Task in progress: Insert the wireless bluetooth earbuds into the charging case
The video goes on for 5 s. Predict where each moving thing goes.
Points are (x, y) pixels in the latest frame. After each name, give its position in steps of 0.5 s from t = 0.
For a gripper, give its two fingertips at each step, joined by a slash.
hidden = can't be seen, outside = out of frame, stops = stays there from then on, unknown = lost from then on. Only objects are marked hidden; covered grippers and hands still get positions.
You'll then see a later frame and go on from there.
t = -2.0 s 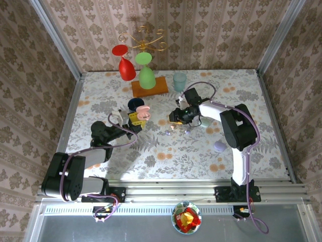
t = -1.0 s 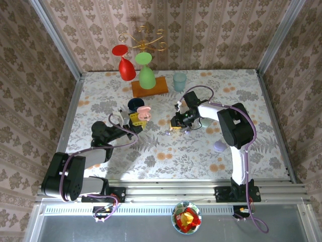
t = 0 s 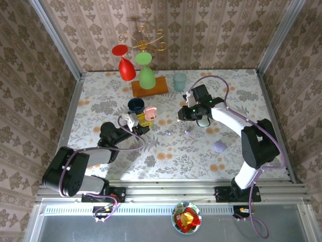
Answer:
pink earbud: (179, 120) (175, 115) (160, 112) (160, 114) (177, 136) (178, 137) (179, 139) stops
robot's right gripper: (179, 117)/(181, 117) (175, 112)/(177, 112) (161, 108)/(163, 108) (161, 110)/(163, 109) (177, 131)/(179, 131) (175, 134)/(184, 133) (165, 127)/(172, 117) (157, 122)/(164, 111) (157, 116)/(164, 104) (157, 112)/(166, 101) (173, 116)/(182, 112)

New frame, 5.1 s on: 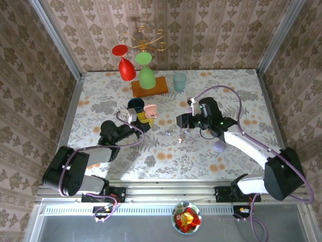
pink charging case: (151, 111) (151, 110) (151, 110) (151, 110) (152, 111) (155, 113) (157, 114) stops
pink earbud: (180, 140) (180, 140) (180, 141) (180, 141) (176, 132) (168, 120) (158, 114) (155, 115) (154, 115) hidden hidden
robot's right gripper: (176, 119)/(184, 117) (178, 139)/(185, 139) (178, 138)/(183, 138) (179, 138)/(182, 138) (181, 136)/(182, 135) (168, 114)/(170, 114) (157, 110)/(159, 110) (156, 113)/(158, 112) (155, 112)/(156, 112) (153, 114)/(157, 112) (157, 115)/(163, 113)

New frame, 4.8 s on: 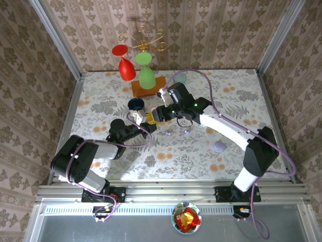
pink charging case: (157, 114) (157, 117) (155, 114) (153, 110) (151, 108) (150, 107) (153, 109) (160, 113) (168, 118) (170, 119) (170, 119)
robot's left gripper: (156, 116)/(159, 120) (156, 118)/(158, 123) (153, 115)/(156, 120) (151, 112)/(154, 115) (150, 109)/(154, 112) (150, 107)/(153, 111) (146, 108)/(156, 119) (148, 115)/(159, 129) (151, 117)/(161, 133) stops
robot's right gripper: (153, 115)/(159, 113) (157, 105)/(161, 104) (155, 109)/(158, 108) (160, 105)/(167, 108) (153, 104)/(157, 109) (154, 106)/(155, 107) (159, 104)/(159, 105) (169, 113)/(170, 114) (171, 114)/(178, 118) (191, 119)/(204, 116) (211, 139)/(222, 131)

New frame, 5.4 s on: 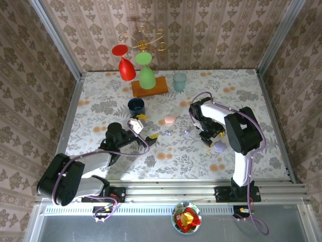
lavender charging case: (220, 146) (219, 146) (211, 136) (194, 117) (184, 108) (182, 107) (180, 106) (175, 103) (176, 107) (177, 109) (177, 103)
robot's left gripper: (148, 118)/(158, 133) (148, 117)/(158, 132) (148, 116)/(159, 130) (160, 108)/(172, 121) (170, 102)/(181, 113) (176, 104)/(182, 112) (179, 107)/(181, 109) (173, 104)/(174, 105) (174, 110)/(174, 109) (177, 111)/(177, 110) (171, 106)/(173, 109)
robot's right gripper: (213, 145)/(221, 137) (217, 148)/(222, 143) (207, 133)/(212, 130) (192, 111)/(195, 114) (184, 100)/(185, 104) (183, 100)/(183, 104) (182, 102)/(183, 106) (186, 102)/(190, 104) (182, 107)/(185, 108) (180, 106)/(182, 106) (181, 101)/(181, 102)

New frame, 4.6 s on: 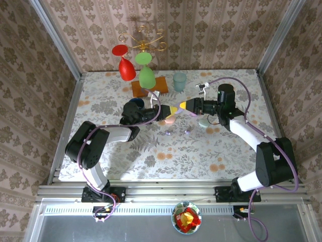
lavender charging case: (178, 109) (177, 103) (177, 103) (172, 105) (172, 103) (172, 103) (172, 104) (170, 106) (167, 108) (166, 110) (167, 113)
robot's left gripper: (177, 110)/(177, 110) (169, 105)/(172, 109) (165, 100)/(173, 116) (169, 100)/(174, 112) (171, 102)/(175, 112) (171, 102)/(176, 112) (172, 103)/(175, 109) (171, 104)/(173, 108) (167, 110)/(168, 114) (167, 112)/(167, 116) (168, 116)/(168, 120)
robot's right gripper: (180, 105)/(181, 106) (181, 100)/(182, 102) (181, 100)/(181, 103) (176, 104)/(176, 106) (176, 102)/(176, 104) (176, 102)/(176, 105) (176, 103)/(176, 105) (177, 101)/(178, 107) (168, 113)/(175, 108) (170, 113)/(179, 107) (171, 108)/(180, 103)

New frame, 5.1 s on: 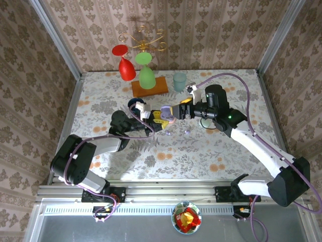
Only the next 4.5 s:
lavender charging case: (168, 113) (161, 109) (157, 107) (157, 108) (157, 108) (157, 108) (157, 109) (156, 109) (156, 111) (157, 112)
lavender earbud: (187, 132) (187, 132) (187, 132) (187, 132) (187, 132) (187, 132) (185, 131) (186, 130) (181, 122) (173, 117)
robot's left gripper: (167, 116)/(168, 121) (161, 113)/(162, 117) (158, 111)/(159, 115) (157, 112)/(159, 116) (157, 112)/(159, 116) (157, 112)/(159, 116) (157, 112)/(159, 116) (157, 113)/(158, 117) stops
robot's right gripper: (171, 108)/(181, 103) (184, 108)/(193, 107) (191, 124)/(194, 128) (188, 128)/(190, 132) (188, 129)/(191, 133) (187, 131)/(190, 134) (186, 130)/(188, 132) (187, 128)/(189, 129) (184, 120)/(186, 120) (175, 117)/(177, 116)

